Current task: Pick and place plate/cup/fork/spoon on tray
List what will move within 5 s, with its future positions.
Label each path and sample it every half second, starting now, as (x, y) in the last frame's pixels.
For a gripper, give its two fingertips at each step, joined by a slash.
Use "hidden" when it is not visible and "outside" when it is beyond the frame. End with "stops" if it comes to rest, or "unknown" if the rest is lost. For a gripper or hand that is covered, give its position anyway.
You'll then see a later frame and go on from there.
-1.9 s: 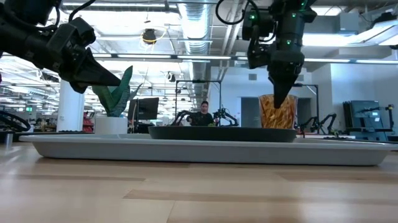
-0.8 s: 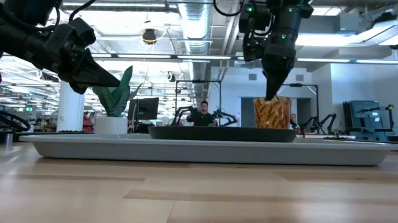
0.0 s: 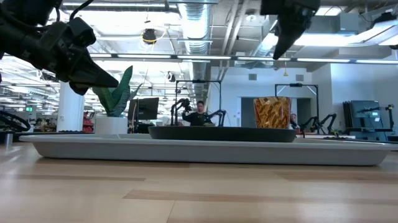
metal spoon with red handle: hidden hidden hidden hidden hidden hidden hidden hidden hidden (12, 100) (56, 94)
robot's left gripper: (118, 83)/(118, 83) (114, 76)/(114, 76) (106, 73)/(106, 73) (96, 80)/(96, 80) (25, 86)/(25, 86) outside outside outside outside outside (74, 96)/(74, 96)
robot's right gripper: (275, 58)/(275, 59) (279, 71)/(279, 71) (269, 63)/(269, 63) (266, 58)/(266, 58) stops

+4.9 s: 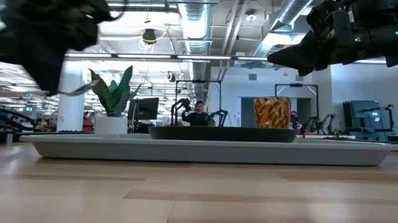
metal spoon with red handle: (50, 92) (80, 105) (110, 119) (121, 126) (118, 128) (117, 130) (117, 134) (116, 137) stops
robot's left gripper: (55, 95)/(55, 95) (115, 105)/(115, 105) (124, 117)/(124, 117) (127, 127)/(127, 127) (116, 128)/(116, 128) (116, 134)/(116, 134) (119, 134)/(119, 134) (119, 141)/(119, 141) (119, 141)/(119, 141) (116, 141)/(118, 141) (116, 139)/(119, 139)

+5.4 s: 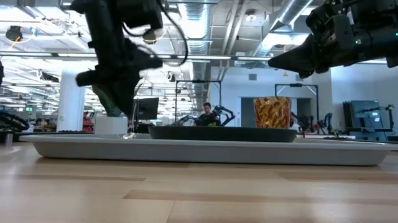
metal fork with red handle: hidden hidden hidden hidden hidden hidden hidden hidden hidden (214, 113) (138, 152)
robot's left gripper: (129, 116)/(129, 116) (162, 86)/(162, 86) (139, 83)/(139, 83) (130, 74)/(130, 74) stops
robot's right gripper: (269, 62)/(269, 62) (276, 45)/(275, 45) (300, 73)/(300, 73) outside outside outside outside outside outside (173, 96)/(175, 97) (104, 137)/(106, 138)

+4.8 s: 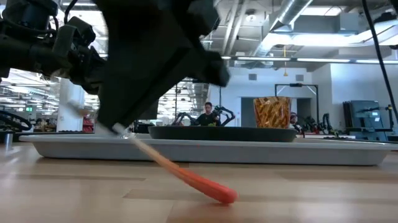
metal fork with red handle: (151, 152) (119, 152) (117, 151) (110, 190) stops
robot's left gripper: (131, 76)/(131, 76) (131, 76)/(131, 76) (131, 77)/(131, 77) (131, 76)/(131, 76) (131, 76)/(131, 76) (129, 79)/(129, 79) (129, 75)/(129, 75) (134, 80)/(134, 80) (129, 29)/(129, 29) (142, 32)/(142, 32) outside
robot's right gripper: (117, 122)/(119, 122) (91, 133)/(97, 135) (87, 131)/(96, 134) (74, 184)/(86, 186) (46, 158)/(88, 168) (115, 26)/(116, 28) (124, 62)/(124, 62) (196, 65)/(196, 65) (235, 66)/(235, 66) (273, 57)/(273, 57) (276, 26)/(276, 27)

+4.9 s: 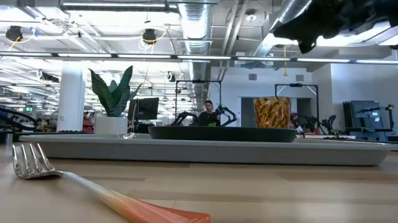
metal fork with red handle: (110, 191) (110, 191) (110, 191) (110, 191) (110, 191) (110, 191) (102, 190) (70, 178) (78, 134) (129, 104) (181, 75)
robot's left gripper: outside outside (226, 59)/(226, 59) (131, 40)/(131, 40) (93, 125)/(121, 129) (44, 163)/(107, 173) (72, 186)/(100, 189) (75, 182)/(78, 183) (143, 116)/(146, 115) (198, 78)/(199, 78) (209, 69)/(209, 69)
robot's right gripper: (275, 33)/(275, 34) (277, 12)/(277, 12) (288, 10)/(288, 10) (301, 10)/(301, 10) (303, 9)/(302, 9) (304, 11)/(304, 12) stops

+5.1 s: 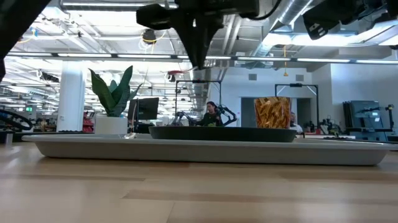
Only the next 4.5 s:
metal fork with red handle: (192, 69) (192, 71) (201, 68) (187, 70) (173, 72) (159, 91) (145, 111) (134, 127) (134, 131) (134, 135)
robot's left gripper: (199, 69)/(200, 69) (199, 71)/(199, 71) (207, 68)/(207, 68) (206, 76)/(206, 76) (184, 70)/(184, 70) (143, 99)/(143, 99) (139, 124)/(139, 124) (142, 125)/(142, 125) (142, 130)/(142, 130) (142, 136)/(142, 136)
robot's right gripper: (305, 14)/(305, 15) (305, 15)/(305, 15) (297, 25)/(297, 25) (299, 25)/(299, 26) (298, 28)/(298, 28) (292, 31)/(292, 31) (286, 41)/(286, 41) stops

